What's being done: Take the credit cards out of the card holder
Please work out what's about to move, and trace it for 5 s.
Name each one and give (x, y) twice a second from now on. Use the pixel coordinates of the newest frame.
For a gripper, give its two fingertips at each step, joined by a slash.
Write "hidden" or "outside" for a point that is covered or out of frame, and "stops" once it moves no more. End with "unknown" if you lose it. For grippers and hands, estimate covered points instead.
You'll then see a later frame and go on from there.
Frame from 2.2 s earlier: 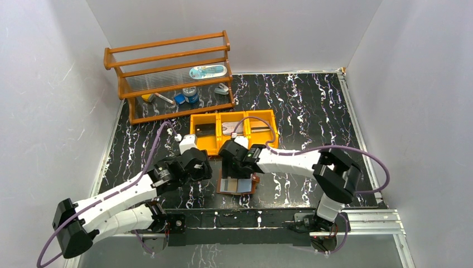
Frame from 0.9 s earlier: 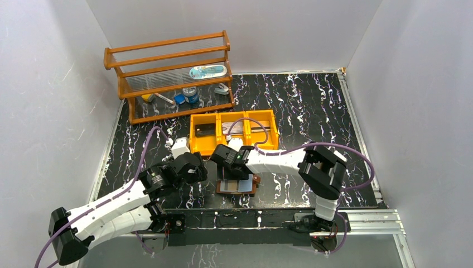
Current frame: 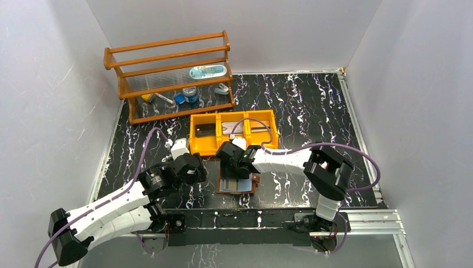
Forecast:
gold credit card: (229, 181) (226, 180) (225, 180) (225, 179) (225, 179) (227, 178) (231, 178) (238, 179) stops
robot's left gripper: (192, 174)/(205, 172) (206, 176)/(218, 174) (215, 177)/(225, 175) (219, 181)/(227, 180) (222, 181)/(229, 180) (225, 183)/(231, 182) (231, 183)/(238, 183) (239, 186)/(245, 186) (223, 176)/(232, 176) (222, 177)/(232, 177) (230, 177)/(240, 178)
robot's right gripper: (222, 178)/(237, 178) (218, 175)/(232, 177) (218, 175)/(231, 177) (218, 175)/(231, 177) (218, 175)/(231, 177) (215, 174)/(231, 177) (221, 171)/(238, 175) (240, 167)/(253, 171) (239, 169)/(245, 171) (241, 180)/(247, 181) (239, 179)/(245, 181)

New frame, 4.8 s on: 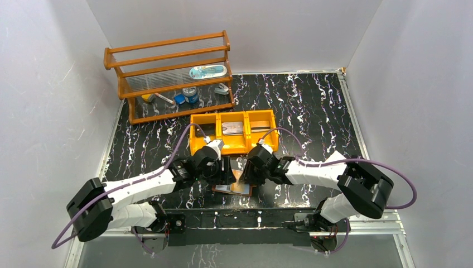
gold credit card: (239, 181) (238, 181) (237, 181) (236, 180) (235, 180) (232, 179) (231, 179) (232, 179) (229, 177) (221, 170) (213, 167)
robot's left gripper: (226, 178)/(236, 179) (229, 180)/(239, 180) (231, 182)/(237, 181) (233, 182)/(236, 181) (232, 183)/(232, 183) (229, 181)/(229, 181) (229, 181)/(229, 181) (231, 182)/(233, 181) (229, 178)/(229, 178) (219, 168)/(219, 168) (213, 169)/(213, 169)

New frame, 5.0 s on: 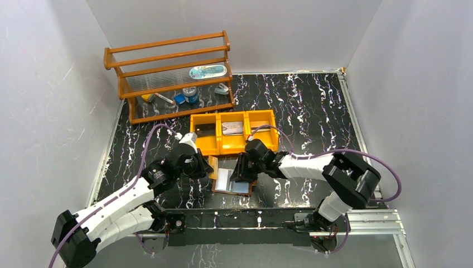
gold credit card: (213, 167) (219, 164) (226, 157) (228, 155) (230, 157) (232, 158) (247, 148) (263, 134) (261, 131) hidden hidden
robot's left gripper: (213, 169)/(213, 169) (218, 165)/(218, 165) (225, 158)/(225, 158) (227, 157)/(227, 157) (229, 159)/(229, 159) (227, 162)/(229, 161) (193, 146)/(210, 146) (172, 153)/(193, 152) (171, 152)/(192, 151) stops
robot's right gripper: (230, 179)/(236, 180) (229, 165)/(243, 167) (239, 151)/(249, 151) (234, 158)/(237, 157) (232, 158)/(233, 158) (233, 157)/(233, 157) (250, 144)/(250, 144) (264, 129)/(264, 129) (265, 124)/(265, 124) (262, 122)/(262, 122) (261, 119)/(261, 119)

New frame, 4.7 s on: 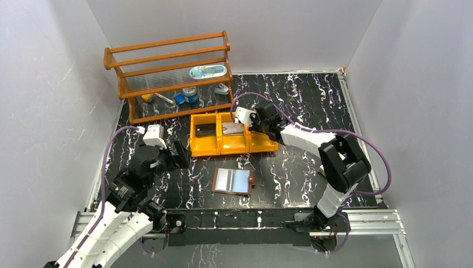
robot's right gripper: (262, 121)/(262, 121) (261, 120)/(261, 120) (260, 122)/(260, 121) (259, 126)/(260, 122) (256, 117)/(259, 111) (254, 123)/(259, 121) (257, 138)/(262, 137) (258, 134)/(263, 134) (256, 129)/(262, 129) (255, 127)/(263, 127) (254, 126)/(265, 127)

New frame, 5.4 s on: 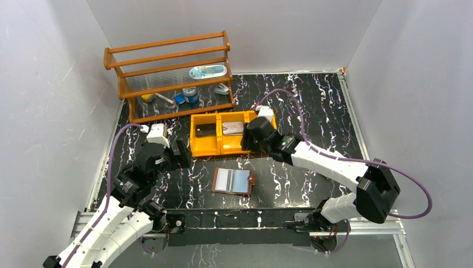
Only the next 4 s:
robot's left gripper: (169, 154)/(190, 152) (163, 156)/(185, 152) (158, 157)/(181, 152) (158, 157)/(180, 152) (158, 157)/(180, 152) (158, 157)/(180, 152) (159, 157)/(181, 152) (159, 157)/(182, 153) (181, 167)/(199, 162)
robot's right gripper: (242, 142)/(253, 142) (226, 174)/(239, 172) (215, 173)/(234, 171) (217, 175)/(234, 173) (215, 176)/(232, 174) (217, 177)/(233, 175) (218, 176)/(232, 174) (217, 175)/(230, 175) (212, 176)/(228, 176)

